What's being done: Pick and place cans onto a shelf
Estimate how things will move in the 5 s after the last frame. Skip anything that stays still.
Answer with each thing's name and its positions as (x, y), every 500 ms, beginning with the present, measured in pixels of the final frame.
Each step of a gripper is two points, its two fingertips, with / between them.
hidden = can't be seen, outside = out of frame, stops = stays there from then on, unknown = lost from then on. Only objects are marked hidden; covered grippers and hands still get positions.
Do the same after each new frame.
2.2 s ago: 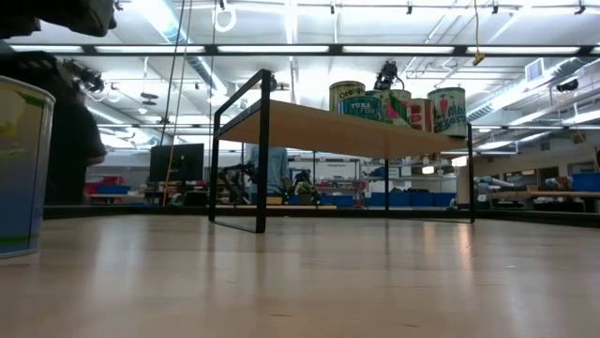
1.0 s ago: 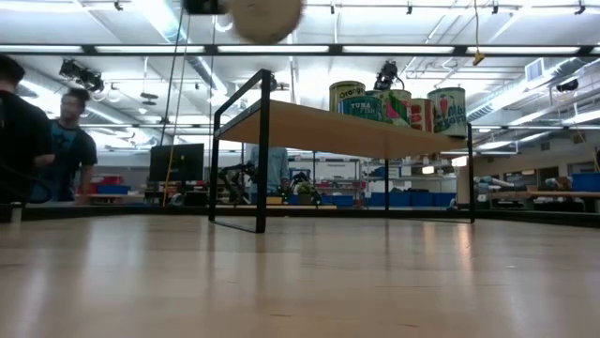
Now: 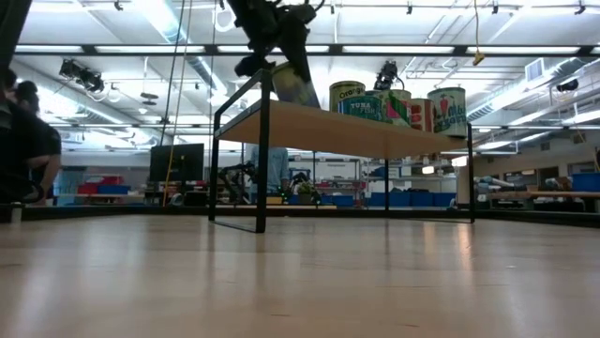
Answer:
yellow and blue peaches can: (296, 88) (303, 90) (309, 92) (314, 93) stops
robot's left gripper: (285, 96)/(307, 81) (294, 100)/(313, 86) (307, 99)/(326, 85) (312, 96)/(332, 80) (321, 74)/(341, 60) (316, 20)/(333, 1) outside outside (298, 2)/outside (251, 15)/outside (203, 41)/(207, 23)
robot's right gripper: outside outside outside outside outside outside outside outside/(432, 21) outside/(445, 41) (464, 2)/(459, 51) (471, 10)/(464, 59)

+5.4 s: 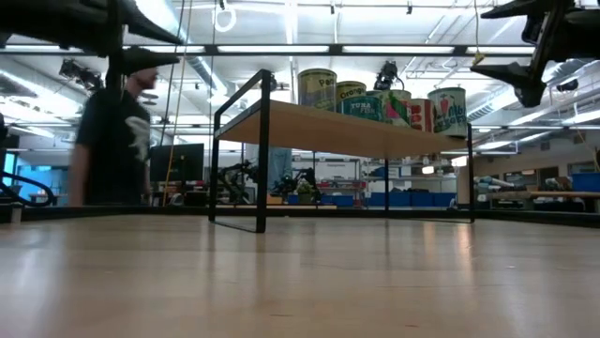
robot's left gripper: (181, 59)/(184, 42) (167, 69)/(168, 62) (161, 85)/(161, 85) (162, 100)/(162, 99) (166, 115)/(166, 114) stops
robot's right gripper: (479, 20)/(470, 69) (473, 39)/(464, 88) (466, 55)/(458, 104) (459, 76)/(455, 117) (453, 108)/(452, 122) (454, 122)/(450, 115) stops

